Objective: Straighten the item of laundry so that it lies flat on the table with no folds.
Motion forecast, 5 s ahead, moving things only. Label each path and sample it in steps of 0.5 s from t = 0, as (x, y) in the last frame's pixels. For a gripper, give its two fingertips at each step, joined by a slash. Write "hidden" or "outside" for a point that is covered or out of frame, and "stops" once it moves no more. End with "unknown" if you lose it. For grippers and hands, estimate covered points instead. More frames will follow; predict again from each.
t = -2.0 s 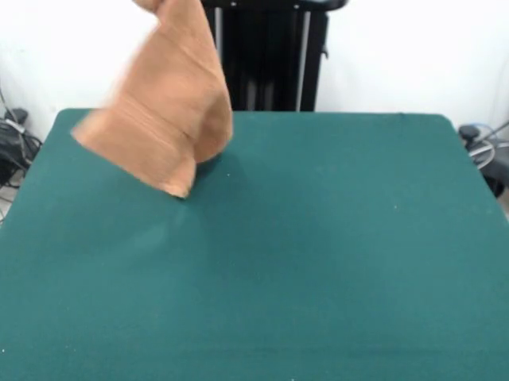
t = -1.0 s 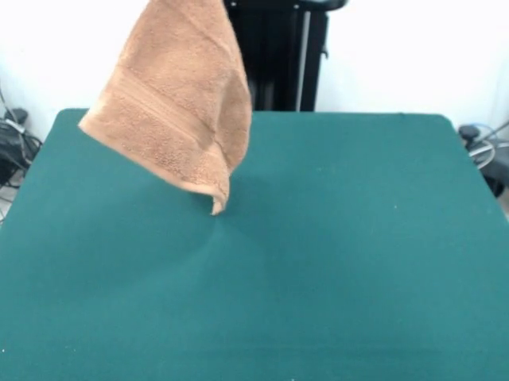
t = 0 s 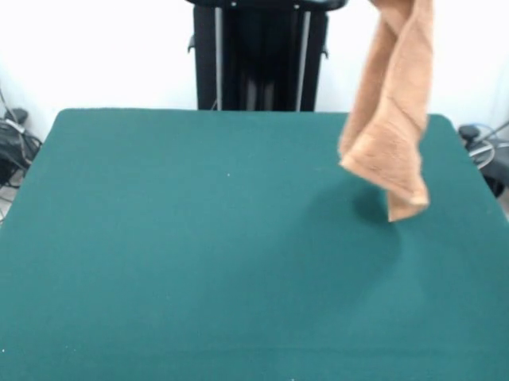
orange towel: (391, 111) (407, 117) (400, 121) (264, 190) (243, 208) (237, 217) (235, 216) (227, 213) (222, 218) (207, 221) (194, 229)
gripper: outside (424, 4)/(424, 4) (385, 18)/(385, 18) (228, 91)/(228, 91) (190, 144)/(190, 144) (213, 167)/(213, 167) (204, 152)/(204, 152) (175, 139)/(175, 139) (165, 150)/(145, 150) (131, 113)/(93, 110) (67, 18)/(25, 11)

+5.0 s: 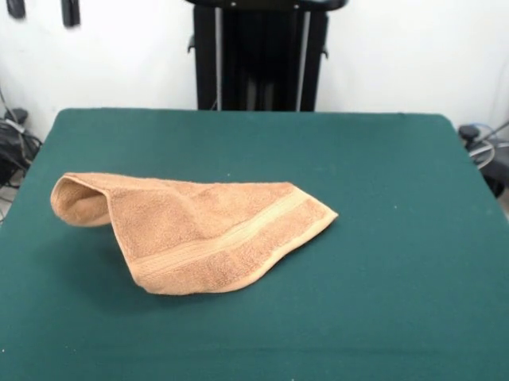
gripper: (67, 18)/(25, 11) outside (244, 49)/(192, 45) (251, 122)/(206, 121) (249, 177)/(205, 177) (266, 234)/(223, 234) (346, 267)/(302, 270) (297, 253)/(253, 255) (205, 239)/(160, 237) (167, 255)/(124, 252) (157, 275)/(119, 272)

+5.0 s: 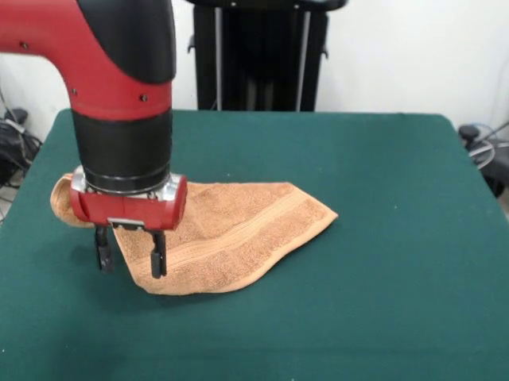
gripper: (157, 275)/(119, 272) (182, 277)/(146, 276) (201, 282)/(167, 282) (208, 284)/(175, 284) (209, 281)/(177, 281) (192, 282)/(192, 282) (198, 286)/(198, 286) (229, 290)/(196, 292) (232, 295)/(198, 297) (212, 294)/(177, 295) (189, 284)/(153, 284)

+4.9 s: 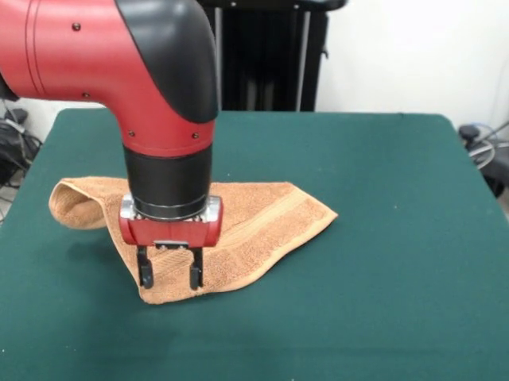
orange towel: (194, 231) (194, 231) (194, 230) (194, 231) (195, 233) (195, 233) (197, 235) (211, 239) (237, 256) (280, 277) (308, 290)
gripper: (196, 288)/(160, 288) (176, 276)/(142, 276) (171, 265)/(140, 265) (172, 271)/(141, 272) (162, 280)/(162, 281) (162, 281)/(162, 281) (167, 282)/(167, 282) (205, 285)/(205, 285) (271, 295)/(271, 295) (385, 334)/(385, 334) (408, 353)/(408, 353)

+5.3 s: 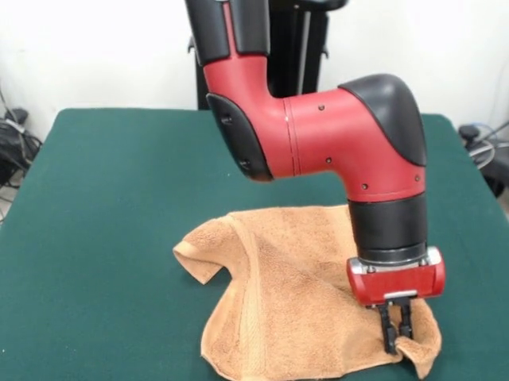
orange towel: (308, 290) (306, 280) (314, 266) (317, 260) (321, 262) (327, 263) stops
gripper: (407, 352)/(407, 352) (409, 322)/(409, 322) (421, 279)/(421, 279) (420, 276)/(420, 276) (440, 277)/(424, 279) (454, 270)/(422, 275) (465, 230)/(432, 235) (454, 202)/(414, 206) (344, 199)/(301, 198) (243, 247)/(204, 242) (254, 271)/(219, 267)

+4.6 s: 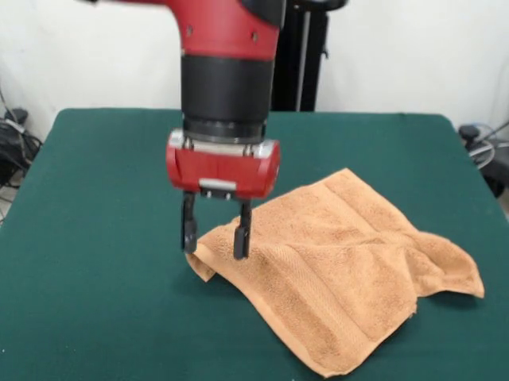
orange towel: (331, 263) (331, 263) (331, 263) (331, 263) (331, 263) (332, 265) (333, 267) (334, 270) (335, 275) (337, 280) (342, 293)
gripper: (238, 256)/(200, 251) (264, 269)/(230, 266) (296, 259)/(260, 256) (288, 314)/(249, 310) (291, 359)/(255, 355) (331, 355)/(295, 352) (376, 357)/(338, 355) (368, 379)/(332, 377) outside outside outside

